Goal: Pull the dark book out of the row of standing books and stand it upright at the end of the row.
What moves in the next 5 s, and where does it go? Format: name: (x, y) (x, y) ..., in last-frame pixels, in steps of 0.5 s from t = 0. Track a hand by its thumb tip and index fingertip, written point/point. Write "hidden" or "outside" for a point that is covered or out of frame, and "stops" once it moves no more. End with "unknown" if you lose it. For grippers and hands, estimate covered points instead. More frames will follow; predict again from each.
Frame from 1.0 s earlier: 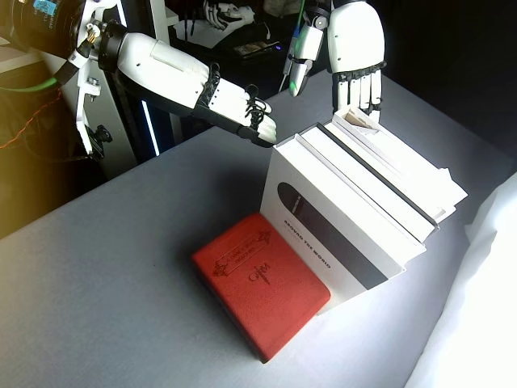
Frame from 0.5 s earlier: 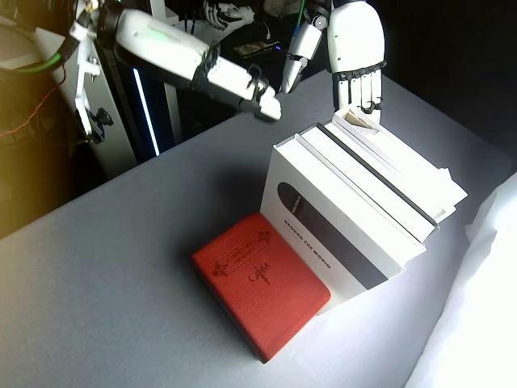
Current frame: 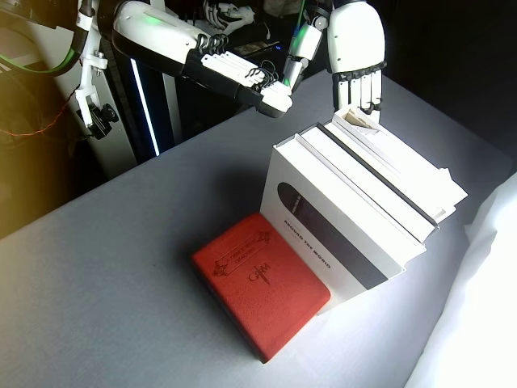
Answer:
dark hardcover book: (343, 205) (343, 205) (343, 205) (343, 205) (343, 205) (343, 205) (343, 205) (341, 202) (337, 195) (329, 183) (318, 169)
left robot hand: (234, 91)/(286, 89) (244, 92)/(300, 85) (254, 93)/(315, 81) (264, 95)/(330, 78) (271, 111)/(337, 101) (271, 122)/(343, 122) (271, 130)/(346, 136) (267, 125)/(342, 133) (258, 114)/(329, 119) (247, 104)/(314, 104) (233, 91)/(299, 90)

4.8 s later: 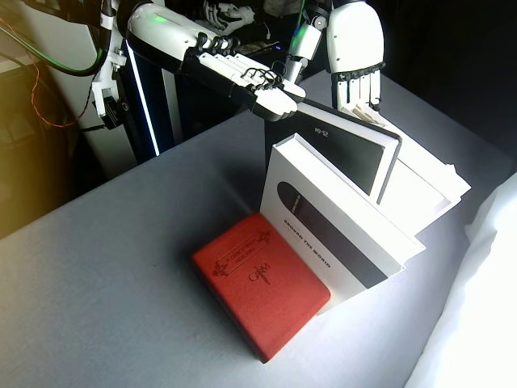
dark hardcover book: (322, 174) (312, 161) (302, 152) (269, 167) (267, 171) stops
left robot hand: (238, 95)/(305, 95) (226, 85)/(292, 84) (218, 78)/(280, 79) (190, 117)/(222, 125) (192, 117)/(224, 123) (195, 101)/(230, 106) (197, 84)/(236, 90) (219, 82)/(268, 86) (235, 93)/(285, 91) (243, 106)/(288, 99) (252, 109)/(292, 99)

